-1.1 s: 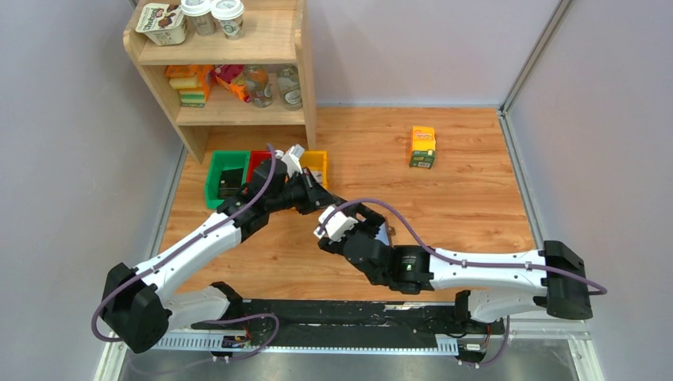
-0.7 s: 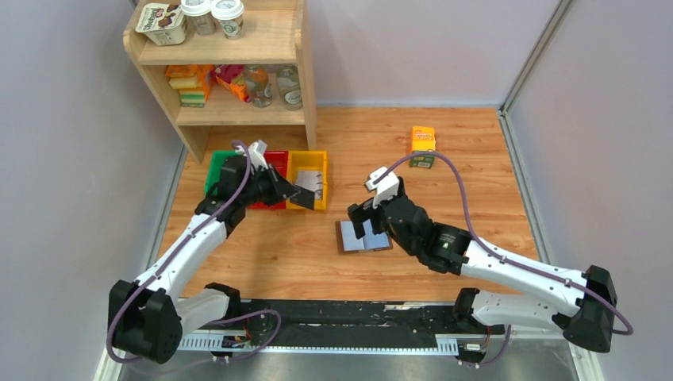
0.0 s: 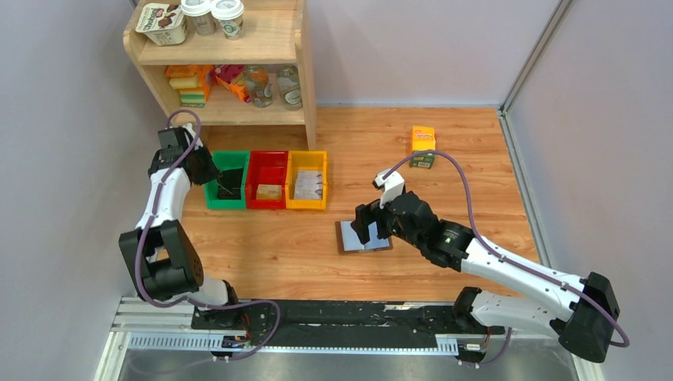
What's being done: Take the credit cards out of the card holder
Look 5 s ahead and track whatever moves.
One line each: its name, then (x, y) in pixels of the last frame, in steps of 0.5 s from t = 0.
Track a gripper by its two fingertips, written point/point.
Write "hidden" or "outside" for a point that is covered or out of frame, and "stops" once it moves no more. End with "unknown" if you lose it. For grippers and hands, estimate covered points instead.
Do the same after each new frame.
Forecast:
robot's left gripper: (220, 174)/(220, 174) (227, 178)/(233, 176) (207, 170)/(217, 166) (250, 176)/(261, 175) (299, 207)/(309, 206) (318, 220)/(327, 219) (302, 218)/(312, 217) (300, 220)/(310, 219) (297, 217)/(308, 216) (235, 204)/(258, 197) (164, 224)/(190, 211)
robot's right gripper: (353, 224)/(380, 209) (353, 227)/(379, 213) (350, 236)/(377, 224) (344, 242)/(372, 232) (354, 241)/(369, 236) (351, 238)/(376, 232) (339, 238)/(364, 229) (355, 236)/(366, 234) (356, 231)/(378, 229) (427, 185)/(460, 193) (503, 193)/(538, 211)

